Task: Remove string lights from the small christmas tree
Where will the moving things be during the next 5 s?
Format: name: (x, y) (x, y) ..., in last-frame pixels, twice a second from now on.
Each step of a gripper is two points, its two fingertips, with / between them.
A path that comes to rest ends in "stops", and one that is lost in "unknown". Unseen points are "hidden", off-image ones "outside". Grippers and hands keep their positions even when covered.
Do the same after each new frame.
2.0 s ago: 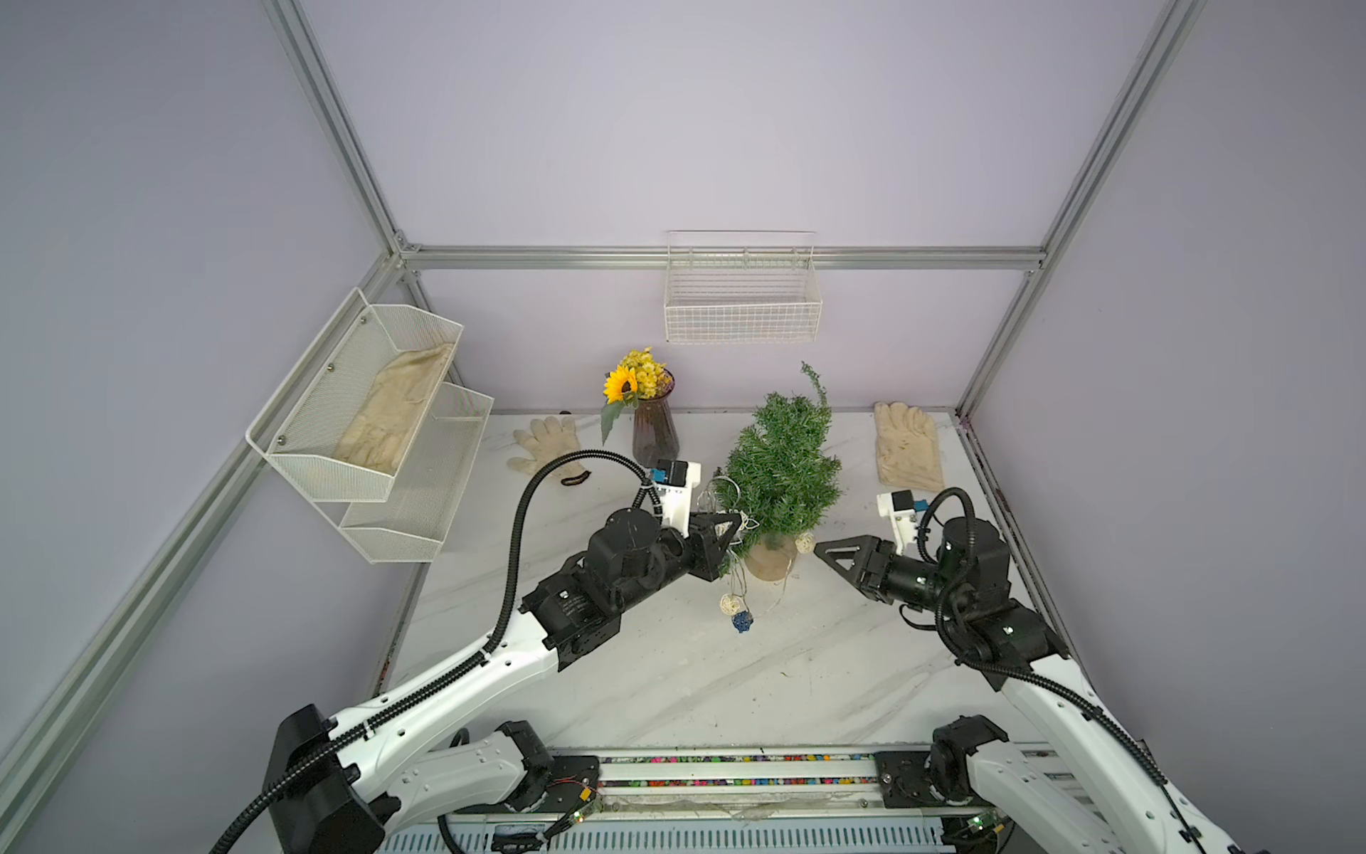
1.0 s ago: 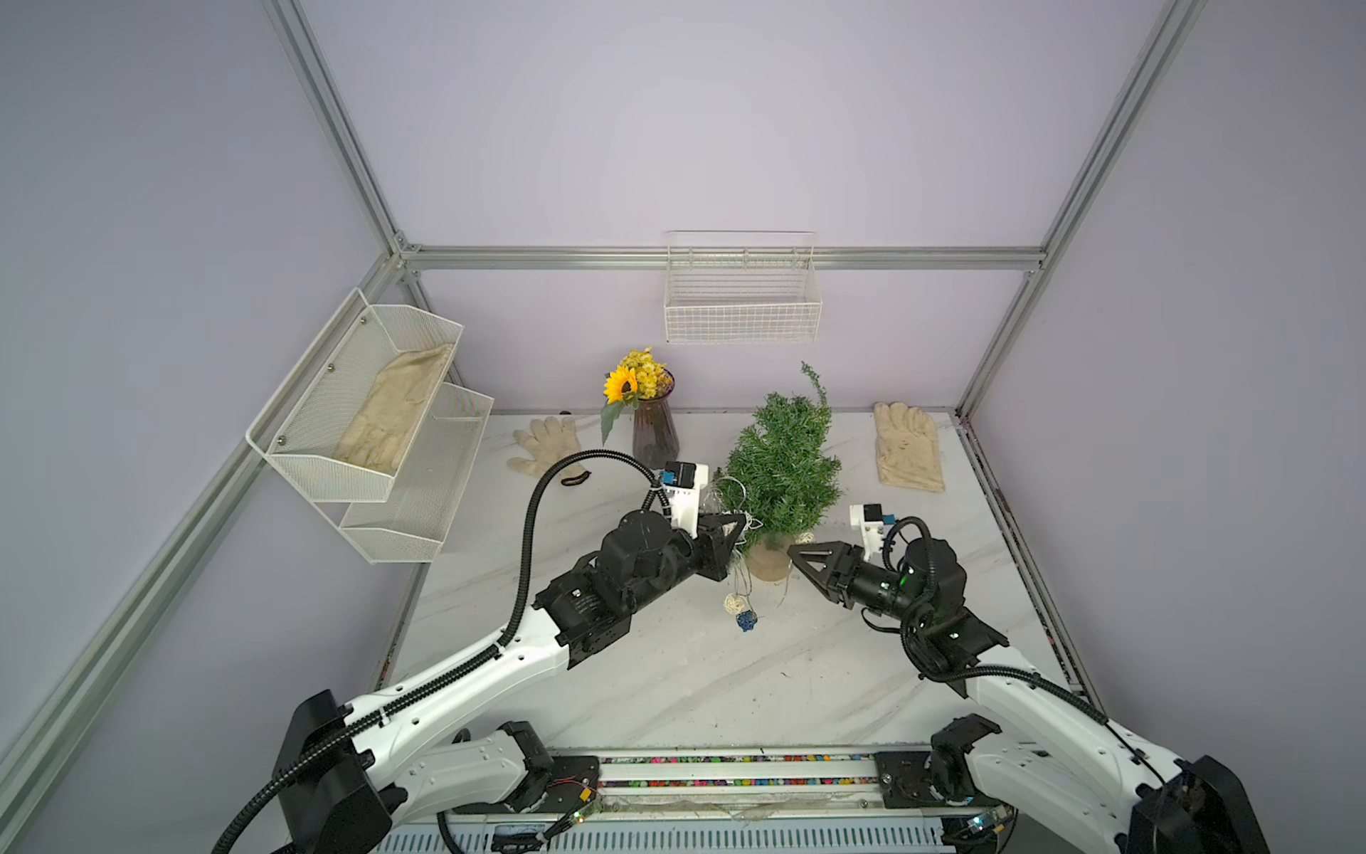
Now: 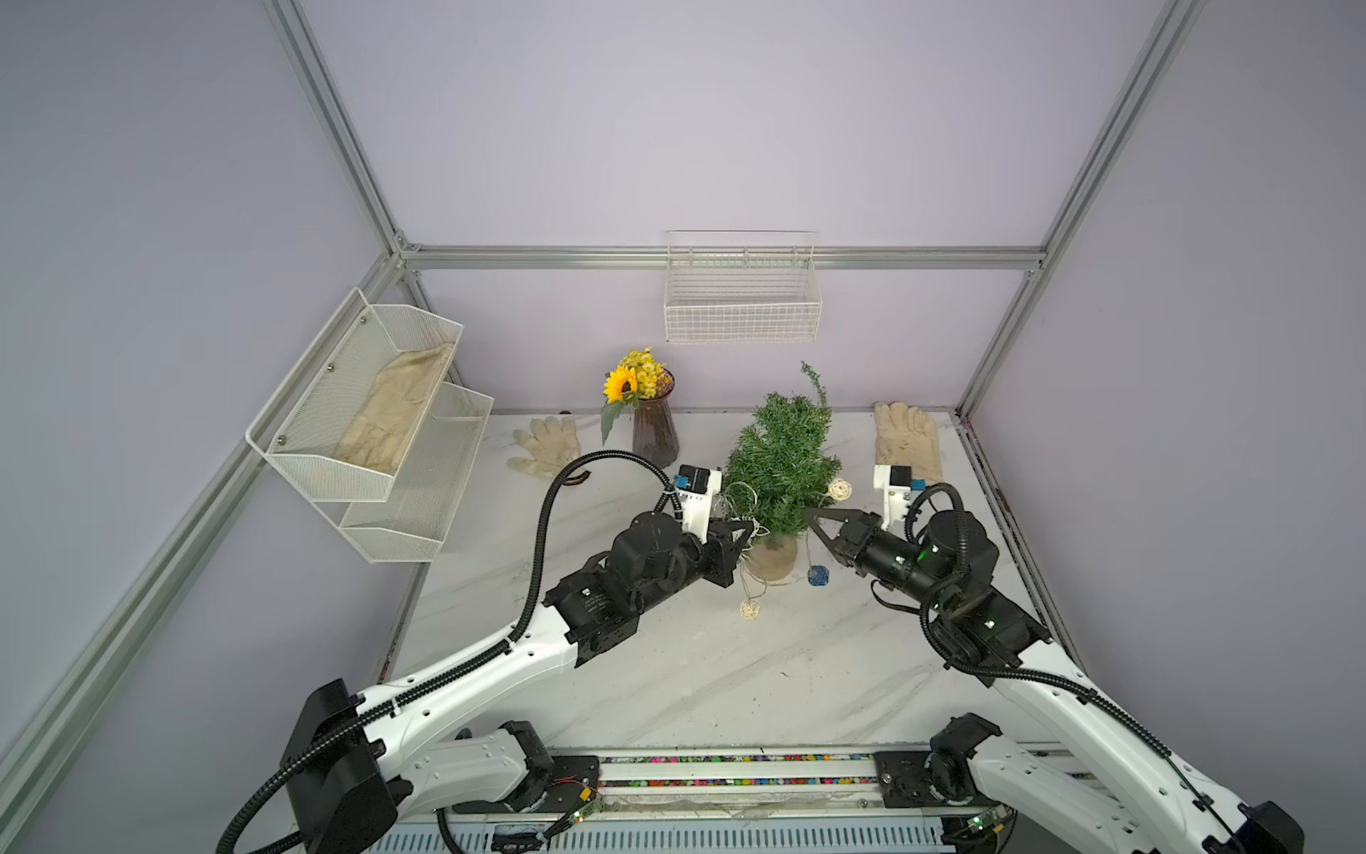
string lights with blue and cream balls: (785, 540) (798, 529) (811, 513) (805, 488) (809, 478) (819, 453) (824, 427) (811, 404) (801, 388) (781, 369) (736, 363)
robot's left gripper: (746, 524)/(752, 526) (761, 522)/(767, 524) (777, 511)/(783, 514) (787, 487)/(794, 490) (796, 478)/(803, 482) (805, 452)/(812, 457) (793, 400)/(800, 405) (785, 361)/(792, 365) (767, 336)/(774, 340) (730, 299)/(738, 302) (669, 290)/(676, 291)
robot's right gripper: (805, 511)/(806, 513) (835, 474)/(836, 476) (874, 427)/(875, 429) (852, 389)/(853, 391) (869, 381)/(871, 383) (872, 357)/(873, 357) (872, 305)/(873, 305) (880, 260)/(881, 261) (885, 250)/(886, 250) (847, 238)/(848, 239) (763, 217)/(763, 218)

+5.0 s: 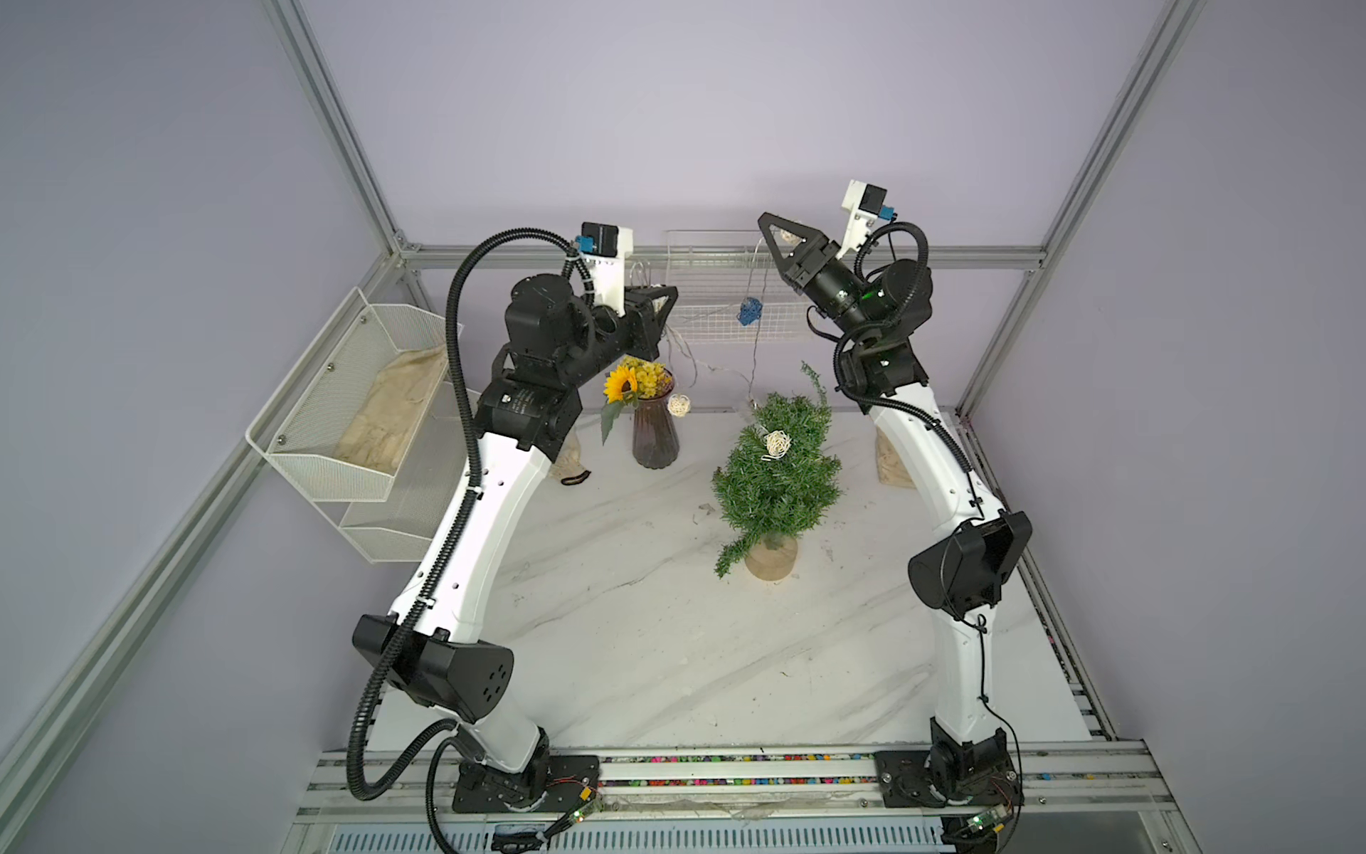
string lights with blue and cream balls: (736, 363) (711, 352) (724, 379) (714, 426) (703, 433) (698, 433) (682, 432) (640, 469) (602, 495) (608, 561) (602, 598)
robot's left gripper: (669, 290)/(676, 291) (663, 292)/(669, 294) (707, 318)/(714, 322) (718, 336)/(736, 349) (723, 345)/(738, 355) (724, 344)/(725, 345) (672, 342)/(673, 342) (612, 393)/(613, 394) (539, 415)/(540, 416) (607, 486)/(611, 486) (667, 513)/(681, 515)
robot's right gripper: (763, 217)/(763, 218) (743, 239)/(744, 240) (728, 253)/(728, 254) (721, 264)/(721, 265) (716, 270)/(716, 271) (713, 285)/(714, 290) (768, 260)/(771, 271) (799, 277)/(804, 290) (821, 300)/(828, 313) (834, 358)/(843, 373) (836, 388)/(847, 404)

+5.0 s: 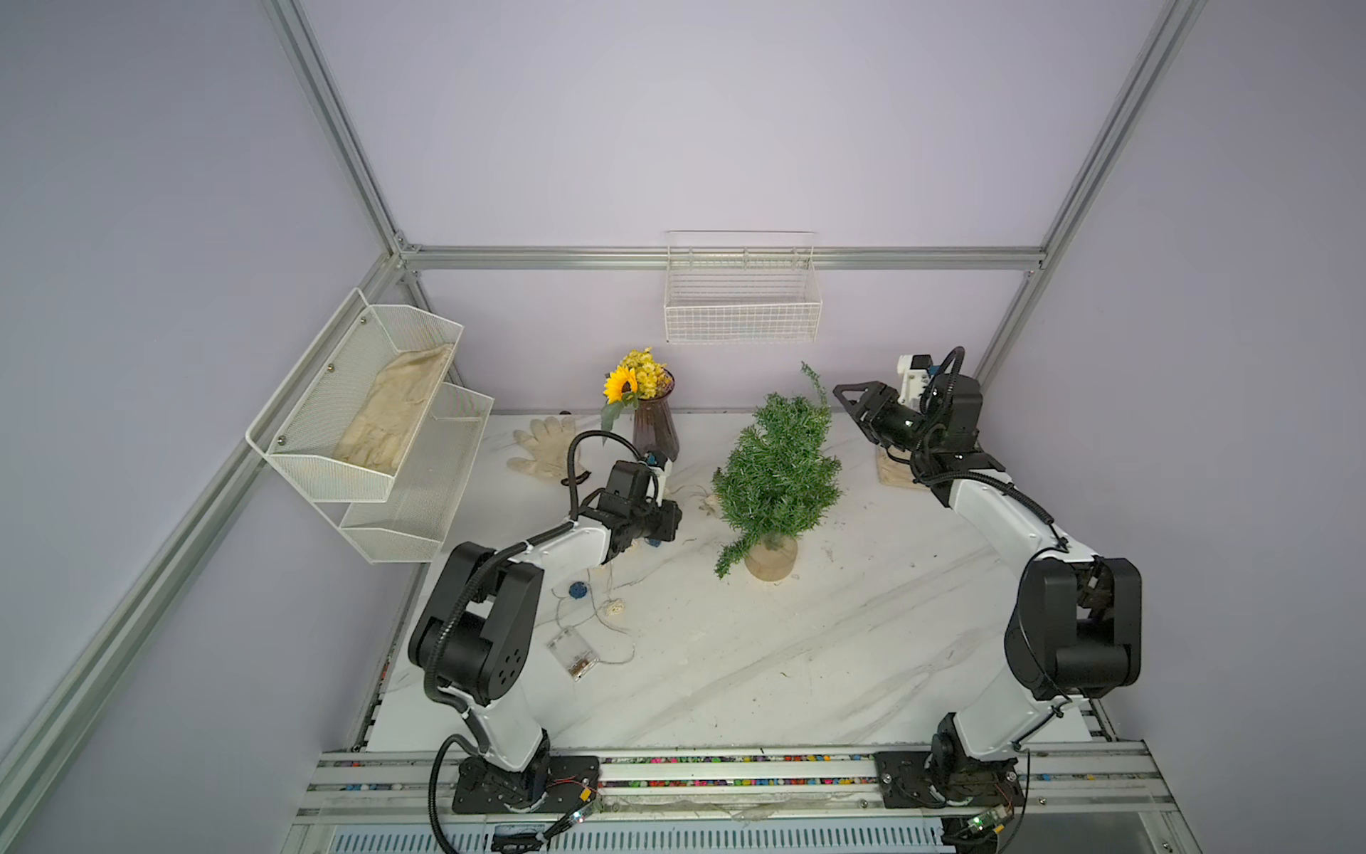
string lights with blue and cream balls: (602, 598) (602, 596) (608, 585) (610, 587) (617, 574) (613, 600) stops
robot's left gripper: (667, 513)/(681, 515) (681, 510)/(699, 514) (674, 478)/(697, 486) (687, 505)/(689, 506) (642, 445)/(644, 446) (594, 523)/(595, 524) (571, 578)/(618, 582) (551, 540)/(612, 538) (565, 525)/(624, 524) (540, 512)/(601, 517) (513, 544)/(569, 548)
robot's right gripper: (836, 388)/(847, 404) (840, 394)/(851, 409) (841, 400)/(851, 415) (844, 399)/(853, 414) (842, 412)/(851, 427) (842, 411)/(851, 426) (844, 433)/(858, 452) (888, 441)/(926, 472) (898, 483)/(947, 501) (884, 511)/(933, 523) (873, 484)/(922, 491)

